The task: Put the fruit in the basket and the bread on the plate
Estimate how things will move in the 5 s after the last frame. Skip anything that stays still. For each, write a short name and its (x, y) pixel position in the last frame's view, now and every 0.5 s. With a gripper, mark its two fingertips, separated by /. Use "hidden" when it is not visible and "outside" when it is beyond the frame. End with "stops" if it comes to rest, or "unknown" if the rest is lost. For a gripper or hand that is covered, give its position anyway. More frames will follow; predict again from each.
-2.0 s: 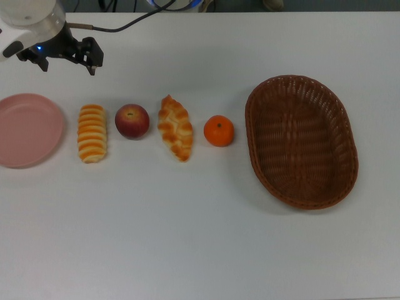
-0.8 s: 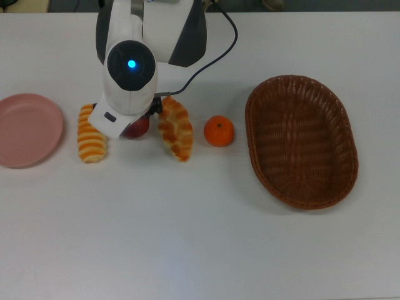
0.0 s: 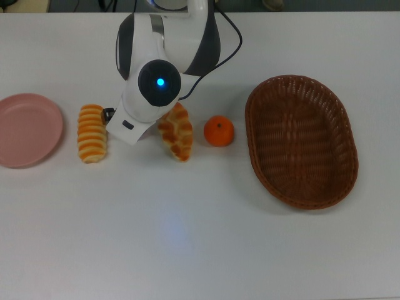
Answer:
red apple: hidden (156, 128) (258, 122) (272, 132) (279, 139) stops
braided pointed bread: (176, 128) (176, 128) (176, 128) (176, 128) (176, 128) (176, 128) (176, 128) (175, 128) (172, 127) (151, 127) (81, 122)
gripper: (115, 121)/(147, 116) (142, 127)/(176, 121) (240, 122)/(270, 111) (261, 135)/(286, 125) (259, 132)/(290, 122) (172, 120)/(210, 114) (162, 131)/(196, 125) (155, 134)/(183, 129) (164, 133)/(174, 132) (153, 135)/(159, 134) (72, 118)/(79, 118)

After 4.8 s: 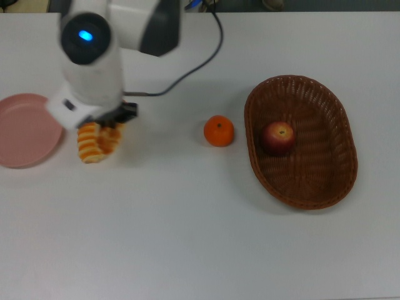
braided pointed bread: (110, 122) (28, 121) (31, 134) stops
orange: (219, 131) (219, 131) (219, 131) (219, 131) (219, 131) (219, 131) (217, 132) (216, 132) (214, 133) (213, 132) (230, 125)
gripper: (107, 126)/(114, 126) (19, 118)/(27, 120) (22, 133)/(30, 135) (1, 125)/(32, 132) (95, 120)/(137, 118) (176, 116)/(213, 107) (199, 126)/(231, 118) (200, 133)/(233, 125) (202, 137)/(228, 131) (200, 139)/(227, 134) (206, 128)/(237, 123)

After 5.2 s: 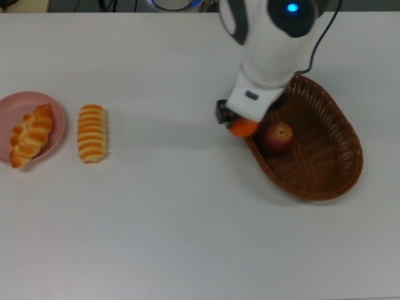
orange: (243, 121) (302, 100) (289, 114) (326, 145) (320, 143) stops
striped bread roll: (92, 134) (92, 134) (92, 134) (92, 134) (92, 134) (92, 134) (92, 134) (90, 134) (67, 126) (20, 107) (9, 118)
gripper: (233, 124)/(263, 116) (291, 104)/(317, 95) (277, 112)/(306, 104) (207, 107)/(246, 105) (88, 106)/(128, 114) (72, 124)/(109, 131) (70, 131)/(107, 137) (77, 135)/(101, 139) (82, 135)/(89, 137) (17, 108)/(24, 110) outside/(4, 125)

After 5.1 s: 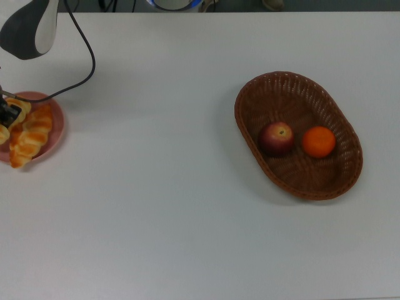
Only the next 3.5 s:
gripper: outside/(5, 125) outside/(2, 121) (26, 81)/(71, 88) (44, 71)/(93, 76) (46, 73)/(94, 78) (51, 77)/(98, 81) (58, 81)/(104, 85) (58, 81)/(104, 85)

